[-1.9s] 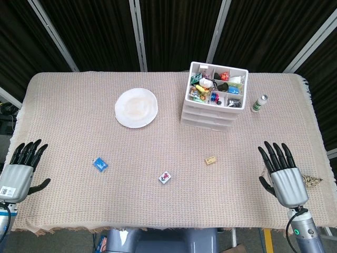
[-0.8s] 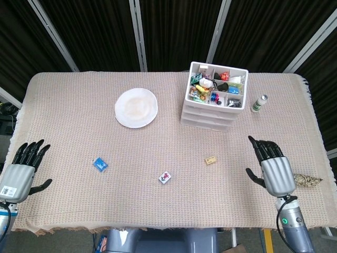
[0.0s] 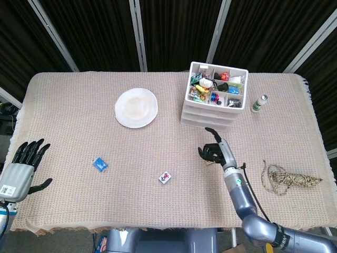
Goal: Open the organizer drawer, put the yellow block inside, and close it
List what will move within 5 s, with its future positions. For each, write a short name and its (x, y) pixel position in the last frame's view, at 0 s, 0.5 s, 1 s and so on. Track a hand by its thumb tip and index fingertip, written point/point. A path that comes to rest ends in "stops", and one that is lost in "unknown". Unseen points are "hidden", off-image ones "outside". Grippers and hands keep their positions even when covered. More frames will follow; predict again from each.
clear plastic drawer: (212, 101) (212, 101) (212, 101) (212, 101) (212, 101) (211, 102) (211, 106) stops
right robot hand: (199, 148)/(205, 128) (186, 135)/(193, 119) (193, 128)/(200, 115) (197, 125)/(204, 112) (196, 123)/(202, 112) (195, 122)/(199, 113) (195, 127)/(198, 118) (196, 133)/(198, 123) (203, 135)/(206, 120) (220, 129)/(222, 114) (223, 129)/(225, 116)

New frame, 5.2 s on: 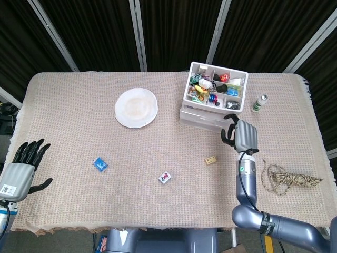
clear plastic drawer: (211, 109) (210, 113) (209, 121) (209, 127) stops
right robot hand: (223, 130)/(224, 118) (222, 133)/(223, 125) (225, 142)/(225, 133) (224, 148)/(226, 134) (221, 157)/(224, 136) (222, 174)/(221, 153) (220, 178)/(218, 158) (220, 173)/(218, 153) (218, 171)/(215, 153) (212, 170)/(210, 155) (210, 165)/(209, 153)

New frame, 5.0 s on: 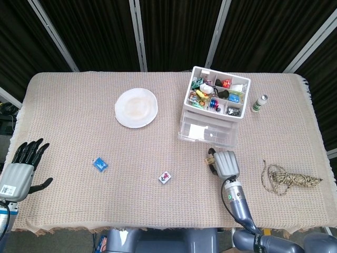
yellow block: (211, 160) (211, 160) (209, 161) (212, 165) (224, 162) (232, 150) (228, 140) (229, 135) (229, 139) stops
right robot hand: (210, 165)/(209, 153) (213, 164)/(212, 154) (211, 165)/(211, 157) (213, 169)/(213, 161) (224, 165)/(224, 157) (232, 154)/(233, 145) (226, 142)/(228, 129) (224, 134)/(226, 115) (224, 142)/(222, 122) (230, 163)/(218, 150) (226, 170)/(213, 158)

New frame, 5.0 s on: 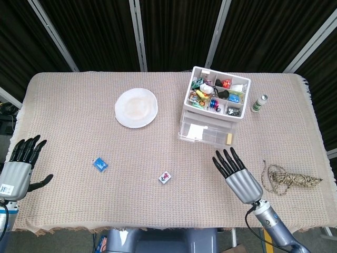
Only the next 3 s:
yellow block: (229, 139) (230, 136) (231, 133) (232, 126) hidden hidden hidden
clear plastic drawer: (209, 129) (209, 126) (210, 123) (210, 116) (212, 108) stops
right robot hand: (226, 170)/(213, 158) (225, 161)/(213, 149) (222, 158)/(211, 146) (222, 148)/(212, 137) (223, 140)/(213, 128) (224, 141)/(216, 128) (237, 160)/(229, 133)

